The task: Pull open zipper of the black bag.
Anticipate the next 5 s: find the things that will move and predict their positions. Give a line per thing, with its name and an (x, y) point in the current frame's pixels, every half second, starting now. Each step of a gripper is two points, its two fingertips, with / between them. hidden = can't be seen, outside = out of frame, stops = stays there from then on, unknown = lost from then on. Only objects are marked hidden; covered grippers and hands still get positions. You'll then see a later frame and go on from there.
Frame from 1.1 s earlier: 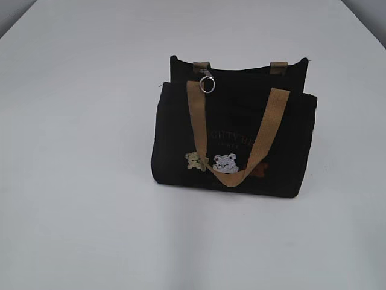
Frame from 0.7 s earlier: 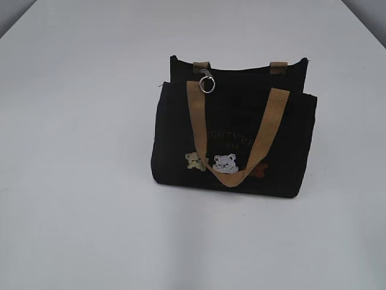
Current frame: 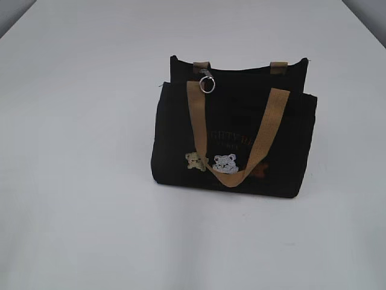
zipper pull with metal ring: (207, 82) (207, 82) (207, 82) (208, 82) (209, 82) (210, 82) (211, 82) (212, 83) (220, 81) (252, 79) (297, 87)
robot's left gripper: outside (36, 74)/(48, 82) (135, 103)/(145, 119) (168, 108)/(177, 124) (187, 115)/(188, 118) (187, 115)/(188, 118) (187, 115)/(188, 118) (187, 115)/(188, 118) (187, 115)/(188, 118) (187, 115)/(189, 118) (178, 113)/(186, 120)
robot's right gripper: outside outside outside outside (318, 121)/(332, 108) (200, 60)/(213, 61) (201, 71)/(214, 74) (204, 74)/(218, 77) (207, 78)/(215, 79) (257, 75)/(257, 75) (289, 82)/(300, 86)

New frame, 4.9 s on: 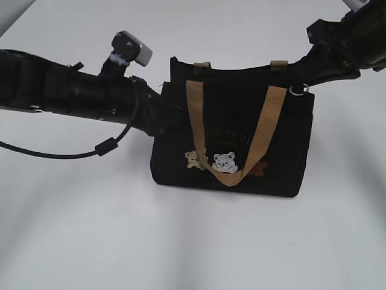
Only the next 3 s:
robot's left gripper: (183, 114)/(186, 118) (137, 129)/(151, 131) (40, 158)/(57, 161) outside outside stops
robot's right gripper: (294, 81)/(298, 82) (340, 86)/(360, 89) outside outside stops

